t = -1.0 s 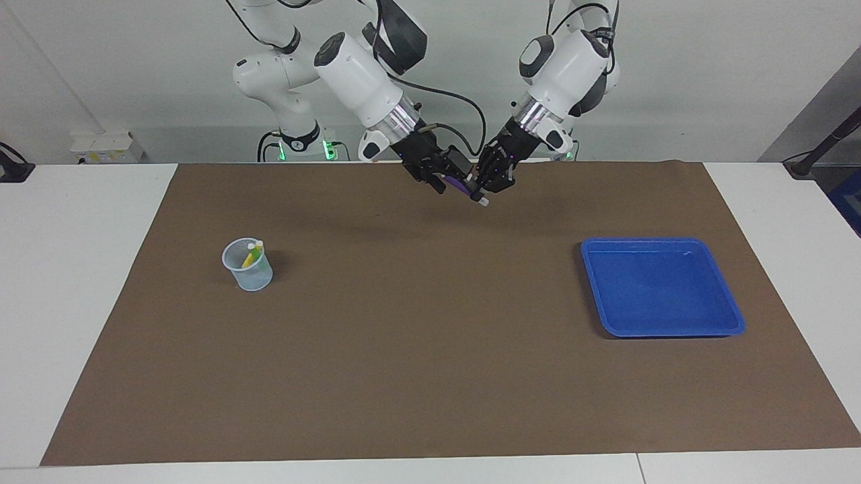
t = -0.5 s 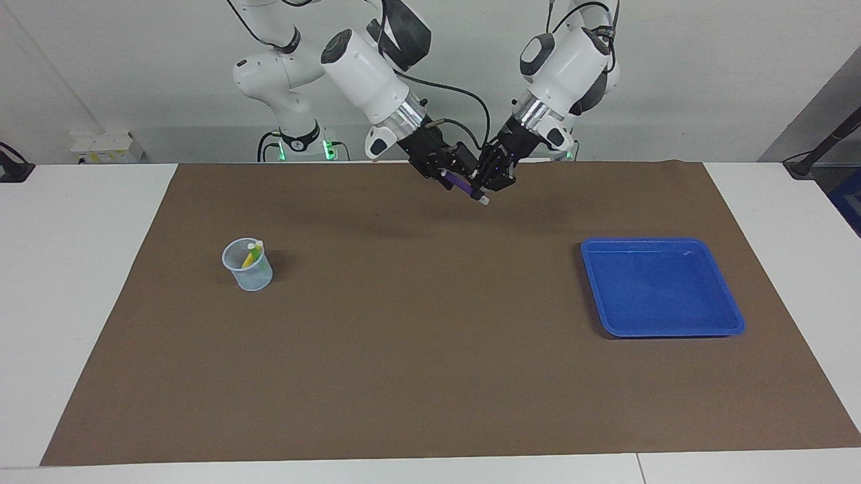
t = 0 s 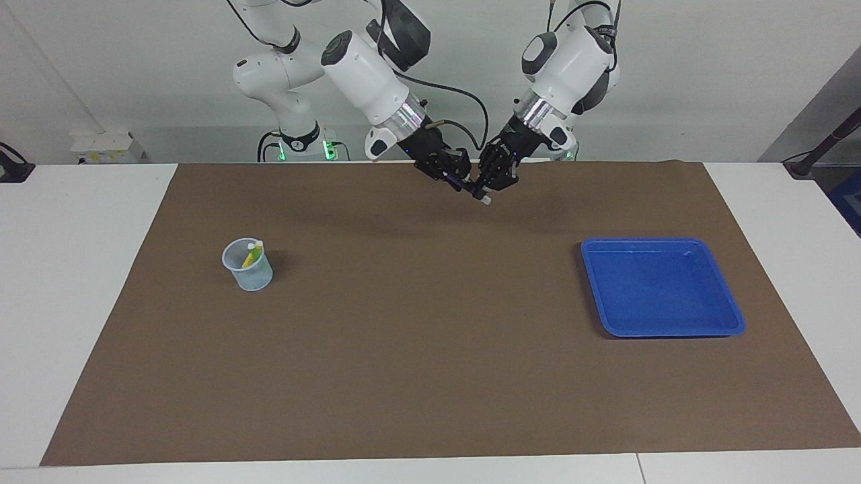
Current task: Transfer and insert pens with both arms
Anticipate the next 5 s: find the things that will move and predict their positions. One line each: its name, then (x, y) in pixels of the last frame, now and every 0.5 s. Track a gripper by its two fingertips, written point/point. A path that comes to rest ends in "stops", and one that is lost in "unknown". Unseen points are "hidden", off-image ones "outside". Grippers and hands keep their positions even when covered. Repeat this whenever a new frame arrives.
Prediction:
purple pen: (467, 188) (465, 188) (456, 190) (417, 199) (351, 209) (285, 217) (248, 234) (239, 251) (242, 259) (243, 263) (242, 257)
robot's left gripper: (475, 198)/(473, 193) (475, 197)/(473, 193) (479, 201)/(471, 186) (496, 205)/(489, 183) (547, 201)/(553, 184) (588, 192)/(611, 183) (614, 186)/(646, 181) (624, 191)/(659, 185) (613, 189)/(650, 186) (636, 178)/(677, 174) (638, 190)/(680, 187)
robot's right gripper: (462, 189)/(472, 189) (463, 189)/(469, 189) (461, 190)/(467, 190) (413, 203)/(420, 202) (352, 218)/(359, 216) (274, 224)/(283, 221) (239, 233)/(247, 229) (233, 250)/(241, 247) (233, 257)/(241, 254) (224, 259)/(244, 251) (216, 251)/(246, 240)

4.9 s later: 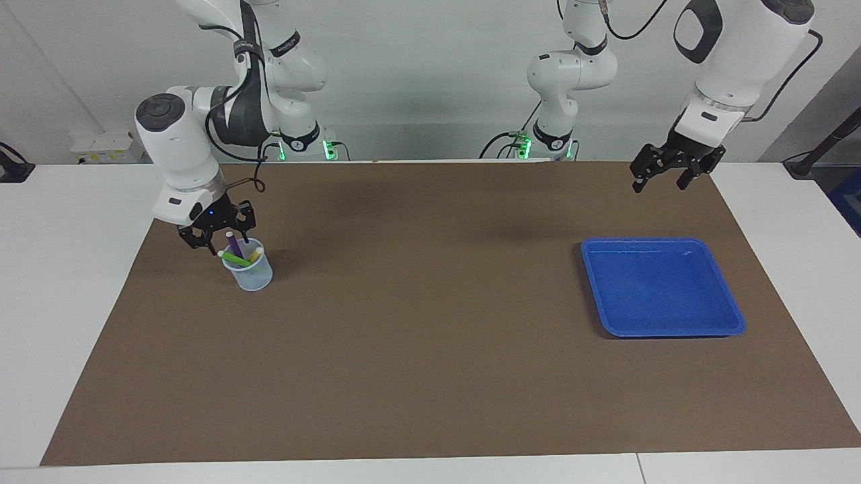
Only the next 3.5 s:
robot's right gripper: (215, 253)/(245, 242) (216, 237)/(250, 224) (224, 205)/(261, 194) (222, 203)/(268, 190) (220, 217)/(267, 204) (220, 216)/(268, 205) (216, 214)/(264, 205) (203, 210)/(253, 202)

